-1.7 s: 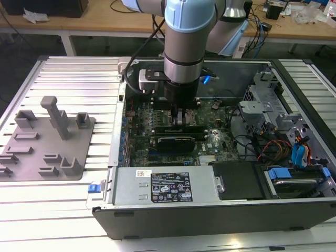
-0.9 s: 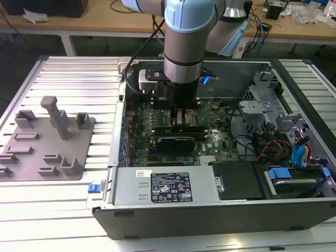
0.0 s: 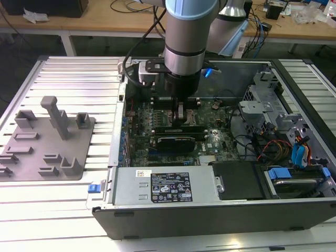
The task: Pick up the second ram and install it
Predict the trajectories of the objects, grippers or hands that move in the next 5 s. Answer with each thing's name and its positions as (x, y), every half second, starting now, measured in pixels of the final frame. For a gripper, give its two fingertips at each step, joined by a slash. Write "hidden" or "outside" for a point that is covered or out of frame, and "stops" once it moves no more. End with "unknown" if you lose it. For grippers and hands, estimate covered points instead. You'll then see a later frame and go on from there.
gripper: (173, 130)/(173, 134) (178, 130)/(178, 134) (178, 132)/(178, 132) (178, 132)/(178, 132) (178, 132)/(178, 132) (178, 132)/(178, 132) (180, 132)/(180, 132) (183, 131)/(183, 131) (188, 131)/(188, 131) (195, 131)/(195, 131) (198, 133)/(198, 133)

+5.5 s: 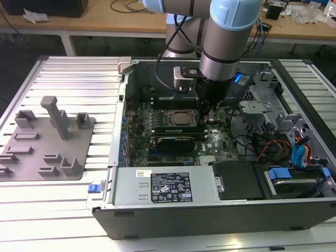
gripper: (198, 134)/(198, 134) (198, 135)/(198, 135) (198, 135)/(198, 135) (198, 133)/(198, 133) (196, 132)/(196, 132) (185, 132)/(185, 132) (173, 133)/(173, 133) (170, 134)/(170, 134) stops

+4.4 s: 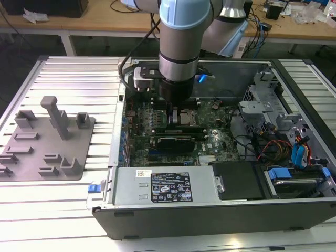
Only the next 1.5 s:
gripper: (168, 136)/(168, 136) (168, 135)/(168, 135) (168, 130)/(168, 130) (179, 130)/(179, 130)

